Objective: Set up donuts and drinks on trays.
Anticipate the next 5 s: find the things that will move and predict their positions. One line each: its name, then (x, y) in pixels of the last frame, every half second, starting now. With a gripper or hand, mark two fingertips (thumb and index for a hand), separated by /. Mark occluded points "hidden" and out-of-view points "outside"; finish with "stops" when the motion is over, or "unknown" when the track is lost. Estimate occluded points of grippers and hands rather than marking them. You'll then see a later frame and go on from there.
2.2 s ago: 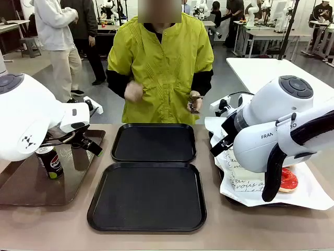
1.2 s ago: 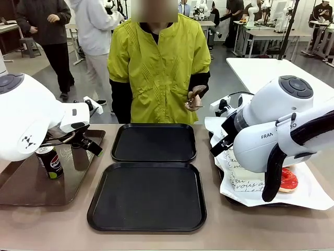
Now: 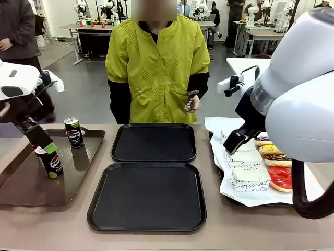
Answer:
purple iced donut: (267, 142) (267, 142) (267, 142) (267, 142) (267, 142) (267, 142) (267, 141) (267, 131) (263, 111) (256, 89) (239, 84)
white paper box with script: (236, 140) (236, 140) (236, 140) (236, 140) (236, 140) (236, 140) (236, 140) (236, 140) (236, 140) (236, 140) (219, 124)
metal tongs: (192, 100) (192, 103) (190, 104) (217, 102) (244, 101) (288, 106) (287, 115) (281, 113) (268, 104) (252, 93) (239, 90)
hand on the left: outside outside outside outside outside outside outside (139, 111)/(135, 117) (171, 119)/(170, 124) (224, 131)/(229, 137) (208, 118)/(211, 125)
hand on the right: (188, 98)/(192, 102) (188, 99)/(192, 104) (187, 99)/(192, 104) (214, 97)/(221, 105) (242, 95)/(249, 106) (287, 100)/(294, 109) (287, 109)/(292, 119) (282, 106)/(289, 112) (266, 99)/(274, 104) (245, 94)/(252, 101) (235, 92)/(241, 97)
robot's left gripper: (52, 151)/(36, 135) (56, 150)/(40, 139) (32, 124)/(26, 141) (8, 119)/(6, 146) outside outside outside outside outside (3, 115)/outside (44, 128)/(19, 133)
robot's right gripper: (253, 137)/(230, 151) (246, 137)/(224, 147) (267, 128)/(259, 115) (311, 138)/(320, 111) outside outside stops

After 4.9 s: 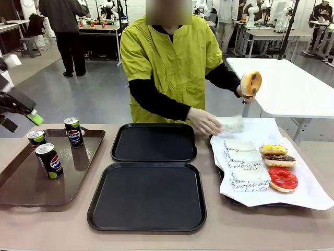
purple iced donut: (251, 84) (191, 87) (156, 106) (159, 118) (171, 135) (179, 143) stops
white paper box with script: (230, 125) (176, 118) (157, 118) (161, 126) (171, 143) (178, 150) stops
metal tongs: (248, 89) (203, 90) (182, 99) (194, 94) (216, 82) (215, 81) (207, 82) (200, 83) (217, 91) (250, 102) (283, 114)
hand on the left: (219, 121)/(222, 127) (166, 109)/(167, 117) (146, 105)/(146, 115) (149, 115)/(150, 124) (159, 133)/(161, 143) (166, 141)/(169, 151) outside outside outside outside outside
hand on the right: (241, 93)/(248, 97) (211, 90)/(212, 96) (189, 93)/(186, 100) (197, 89)/(197, 97) (211, 81)/(213, 89) (209, 80)/(213, 88) (202, 81)/(206, 89) (194, 83)/(199, 90) (212, 89)/(218, 97) (247, 99)/(254, 107) (282, 108)/(289, 118)
robot's left gripper: (39, 123)/(17, 130) (48, 139)/(21, 140) (48, 138)/(22, 139) (57, 141)/(31, 141) (57, 141)/(30, 141) (58, 149)/(30, 151) (59, 154)/(31, 156) (61, 157)/(35, 159) (60, 161)/(42, 162) stops

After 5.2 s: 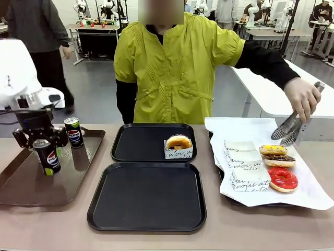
yellow iced donut: (273, 151) (273, 147) (272, 139) (270, 95) (264, 71) (221, 70) (184, 86) (152, 107) (159, 138) (170, 171) (181, 204)
white paper box with script: (240, 150) (240, 150) (240, 150) (240, 150) (240, 148) (201, 120) (174, 115) (152, 117) (160, 148) (170, 179) (180, 210)
black and lime Pepsi can: (47, 157) (43, 141) (40, 128) (91, 132) (86, 131) (44, 132) (44, 133) (56, 133) (67, 133) (50, 133) (34, 134)
metal tongs: (296, 118) (294, 118) (290, 117) (271, 93) (262, 79) (231, 75) (206, 79) (185, 85) (204, 74) (212, 73) (220, 73)
hand on the left: outside outside (145, 107)/(143, 113) (206, 123)/(209, 131) (225, 137)/(229, 146) (189, 109)/(193, 116) (162, 104)/(164, 110) (140, 107)/(139, 112) (142, 118)/(140, 126) (144, 120)/(144, 127) (147, 121)/(148, 128)
hand on the right: (296, 112)/(304, 122) (295, 111)/(303, 121) (292, 109)/(299, 117) (266, 91)/(273, 97) (254, 80)/(262, 85) (234, 75)/(238, 82) (214, 78)/(216, 86) (194, 83)/(195, 90) (208, 75)/(210, 83) (211, 75)/(215, 81) (213, 75)/(219, 78)
robot's left gripper: (58, 157)/(41, 158) (55, 128)/(36, 128) (53, 127)/(34, 127) (103, 132)/(87, 131) (111, 131)/(96, 129) (45, 132)/(28, 130) (61, 134)/(45, 131) (68, 134)/(52, 131) (99, 135)/(84, 131) (45, 134)/(28, 129) (48, 136)/(32, 131)

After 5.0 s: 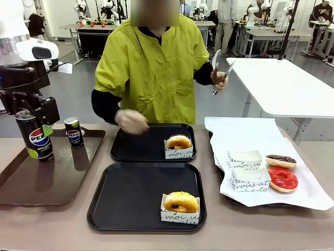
chocolate iced donut: (281, 162) (281, 162) (281, 162) (281, 162) (281, 162) (281, 162) (282, 161) (281, 158) (267, 132) (254, 106) (252, 93)
black and lime Pepsi can: (34, 134) (52, 132) (115, 126) (119, 132) (119, 134) (125, 137) (128, 132) stops
metal tongs: (220, 73) (199, 73) (197, 74) (212, 83) (259, 109) (304, 127) (303, 135) (300, 130) (275, 119) (251, 107) (241, 102)
hand on the left: (147, 121)/(148, 128) (122, 125)/(118, 130) outside outside outside outside outside outside outside (138, 119)/(133, 124) (163, 106)/(163, 112)
hand on the right: (213, 75)/(219, 78) (197, 82)/(198, 86) (198, 82)/(198, 87) (216, 87)/(219, 93) (264, 100)/(269, 109) (302, 120)/(309, 131) (299, 133)/(306, 144) (299, 124)/(305, 135) (272, 114)/(277, 123) (246, 104)/(250, 111) (233, 98)/(237, 104)
robot's left gripper: (48, 136)/(32, 131) (72, 133)/(56, 128) (125, 126)/(111, 124) (128, 132)/(114, 130) (128, 135)/(115, 132) (132, 138)/(120, 135) (136, 133)/(124, 130) (137, 131)/(122, 127) (131, 115)/(110, 110) (90, 118)/(67, 112) (85, 120)/(62, 114)

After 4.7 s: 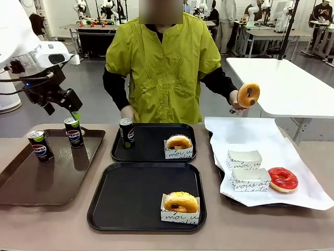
chocolate iced donut: (248, 95) (252, 91) (249, 85) (244, 84) (209, 88) (174, 92) (154, 98) (161, 115) (184, 169) (181, 175) (181, 175)
white paper box with script: (244, 161) (244, 161) (244, 161) (236, 158) (204, 139) (172, 120) (154, 111) (160, 125) (182, 175) (181, 180) (181, 180)
metal tongs: (242, 102) (240, 100) (238, 96) (234, 95) (212, 93) (191, 91) (187, 85) (210, 72) (230, 71) (229, 71) (220, 74)
hand on the left: (138, 119)/(133, 124) (182, 108)/(184, 116) (227, 141)/(231, 150) (226, 147)/(229, 156) (194, 127)/(195, 136) (161, 108)/(161, 115) (142, 98)/(141, 106) (148, 113)/(147, 121) (170, 164)/(170, 174) (170, 167)/(166, 185) (147, 94)/(148, 96)
hand on the right: (235, 100)/(239, 106) (232, 97)/(236, 103) (230, 93)/(234, 99) (227, 92)/(231, 97) (211, 89)/(213, 95) (196, 86)/(196, 92) (193, 83)/(192, 89) (207, 79)/(209, 85) (222, 72)/(228, 79) (221, 72)/(228, 80) (212, 75)/(219, 83)
robot's left gripper: (79, 119)/(55, 113) (87, 120)/(64, 114) (81, 117)/(58, 113) (52, 107)/(29, 107) (44, 119)/(18, 119) (47, 128)/(22, 129) (46, 127)/(21, 128) (47, 131)/(21, 132) (50, 140)/(26, 140) (47, 145)/(34, 145) (42, 144)/(39, 144)

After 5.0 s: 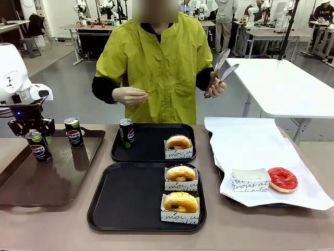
red iced donut: (283, 179) (283, 179) (283, 179) (283, 179) (282, 179) (282, 179) (277, 166) (265, 134) (253, 101) (232, 83) (231, 76)
black and lime Pepsi can: (39, 146) (35, 144) (24, 137) (16, 133) (37, 138) (58, 144) (76, 149) (89, 152) (102, 156) (31, 147) (28, 142)
metal tongs: (220, 74) (206, 76) (202, 77) (208, 88) (233, 113) (258, 138) (270, 144) (261, 120) (253, 95) (236, 80) (235, 74)
hand on the left: (147, 94)/(148, 96) (121, 122)/(117, 128) outside outside outside outside outside outside (170, 120)/(168, 127) (216, 147)/(218, 157) (239, 170)/(242, 180)
hand on the right: (212, 75)/(219, 83) (199, 77)/(206, 85) (196, 77)/(202, 85) (203, 87)/(207, 93) (227, 110)/(233, 114) (251, 133)/(259, 135) (262, 138)/(272, 138) (254, 115)/(265, 115) (247, 93)/(258, 93) (236, 77)/(242, 85) (235, 71)/(241, 79)
robot's left gripper: (42, 144)/(39, 144) (47, 144)/(32, 144) (32, 132)/(15, 131) (25, 129)/(7, 128) (26, 130)/(9, 129) (57, 135)/(41, 132) (99, 152)/(86, 146) (122, 155)/(110, 149) (113, 156)/(100, 149) (39, 141)/(24, 135) (42, 139)/(27, 134)

